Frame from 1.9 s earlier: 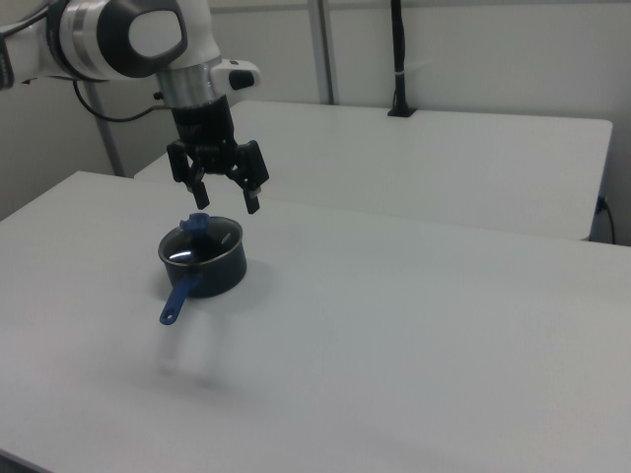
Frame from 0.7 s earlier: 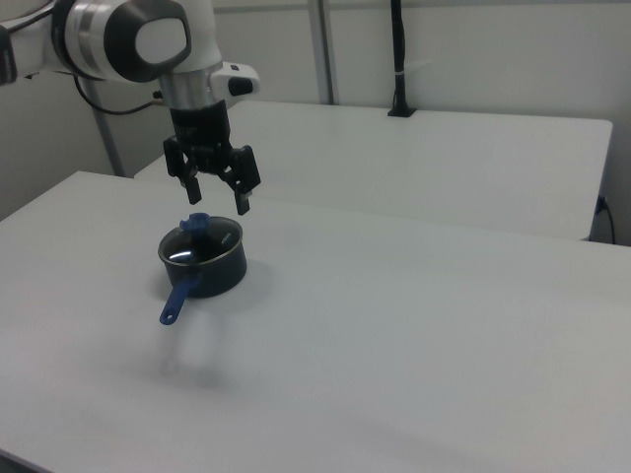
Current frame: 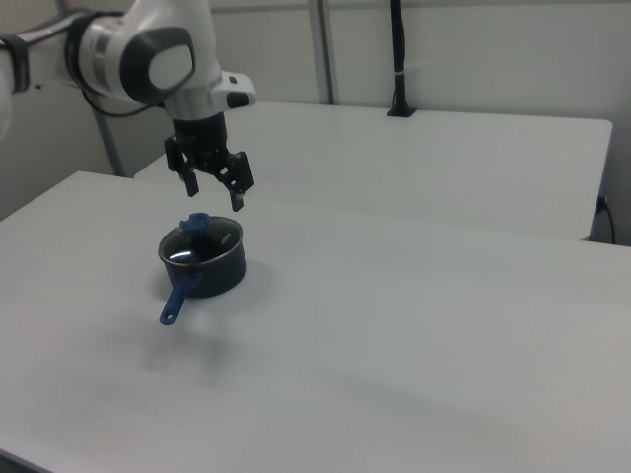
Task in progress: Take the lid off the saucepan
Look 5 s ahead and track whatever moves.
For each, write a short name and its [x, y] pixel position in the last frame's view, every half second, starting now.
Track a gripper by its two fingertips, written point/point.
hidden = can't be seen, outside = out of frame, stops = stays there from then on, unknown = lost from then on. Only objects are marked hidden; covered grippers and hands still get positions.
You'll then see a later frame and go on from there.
gripper: [237, 209]/[196, 195] [226, 210]/[186, 201] [205, 228]/[170, 219] [206, 227]/[173, 217] [215, 223]/[183, 215] [221, 215]/[190, 210] [218, 218]/[186, 215] [218, 220]/[186, 217] [218, 220]/[186, 217] [216, 230]/[184, 227] [216, 231]/[185, 228]

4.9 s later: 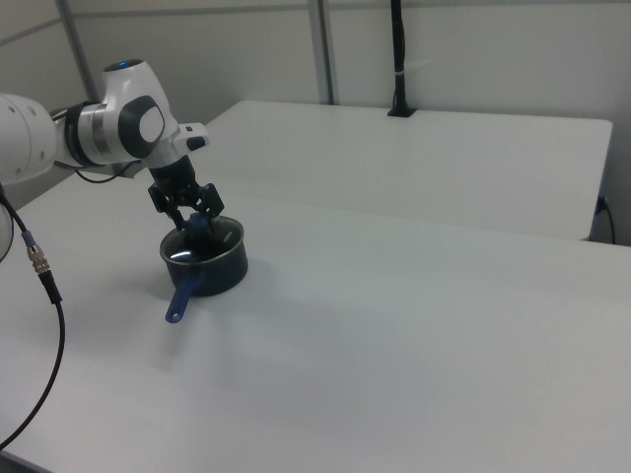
gripper: [216, 230]/[184, 228] [213, 231]/[189, 229] [213, 230]/[191, 228] [212, 225]/[189, 223] [210, 226]/[187, 224] [205, 226]/[182, 225] [203, 222]/[180, 221] [200, 226]/[177, 224] [203, 225]/[177, 224] [209, 226]/[182, 225] [214, 233]/[187, 233]

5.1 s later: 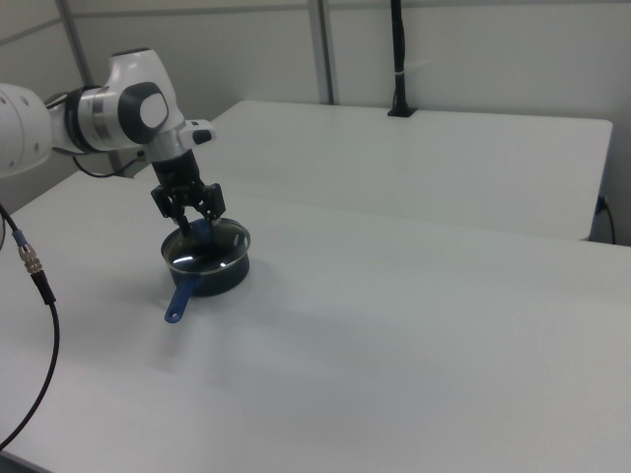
glass lid with blue knob: [206, 245] [208, 246] [210, 246] [207, 240] [205, 233] [199, 228] [178, 236] [156, 244] [139, 255] [126, 270] [119, 283]
gripper: [217, 235]/[190, 234] [222, 238]/[195, 238] [220, 239]/[196, 238] [216, 238]/[193, 238] [214, 235]/[190, 235] [209, 219]/[185, 219] [186, 222]/[162, 222] [160, 230]/[135, 232] [146, 248]/[120, 250] [132, 260]/[105, 263] [127, 272]/[101, 275]

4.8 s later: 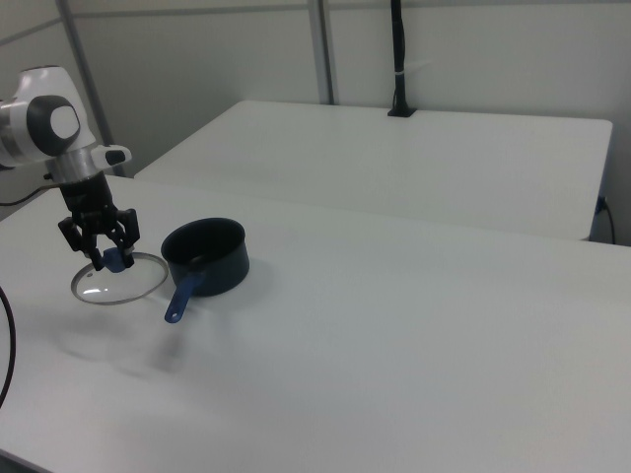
glass lid with blue knob: [119, 277] [118, 290] [116, 303] [116, 308] [115, 312] [114, 316] [117, 317] stops
gripper: [130, 265]/[104, 268] [125, 280]/[98, 283] [127, 291]/[101, 294] [125, 296]/[99, 299] [126, 304]/[99, 307] [126, 305]/[100, 308] [126, 308]/[100, 311] [134, 305]/[97, 310] [140, 284]/[101, 288] [150, 252]/[111, 254] [175, 234]/[136, 235]

